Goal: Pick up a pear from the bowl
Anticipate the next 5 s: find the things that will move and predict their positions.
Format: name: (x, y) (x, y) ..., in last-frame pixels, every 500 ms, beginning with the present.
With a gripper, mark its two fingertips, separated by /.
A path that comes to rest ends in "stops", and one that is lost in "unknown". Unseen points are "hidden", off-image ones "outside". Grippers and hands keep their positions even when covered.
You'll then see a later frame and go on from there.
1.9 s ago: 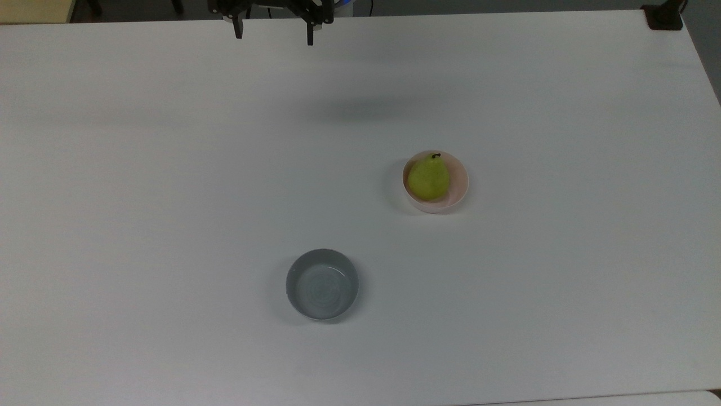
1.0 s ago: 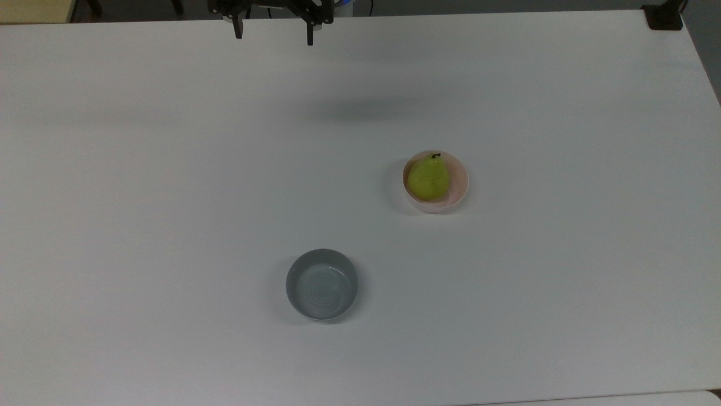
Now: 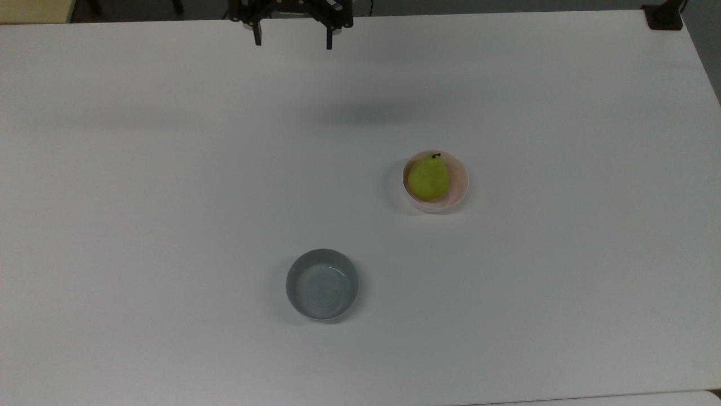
gripper: (265, 42)/(328, 46) (311, 51)/(372, 50) (410, 78)/(470, 73) (421, 115)/(476, 109) (413, 156)/(463, 150) (407, 174)/(455, 170) (412, 179)/(459, 175) (413, 183)/(460, 179) (412, 185)/(452, 182) stops

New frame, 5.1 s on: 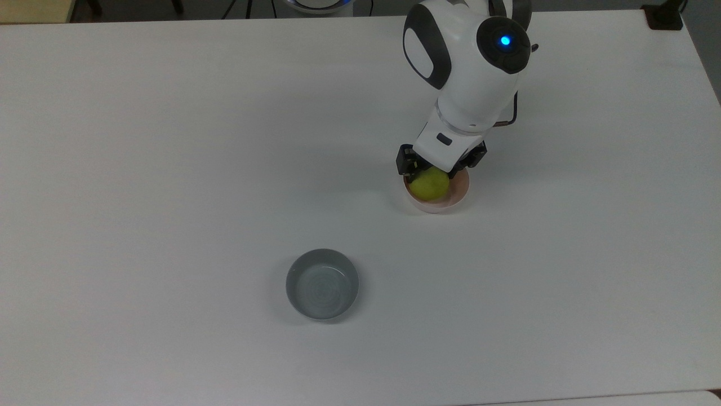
green pear: (429, 178) (433, 166) (433, 138) (396, 108) (287, 129) (248, 163) (252, 191) (256, 204) stops
gripper: (412, 186)/(450, 183) (413, 179)/(452, 176) (418, 139)/(462, 138) (378, 112)/(424, 110) (256, 124)/(305, 123) (225, 165)/(270, 165) (231, 199)/(272, 199) (233, 208)/(274, 208) (219, 189)/(272, 189) (214, 87)/(276, 89) (241, 44)/(305, 49)

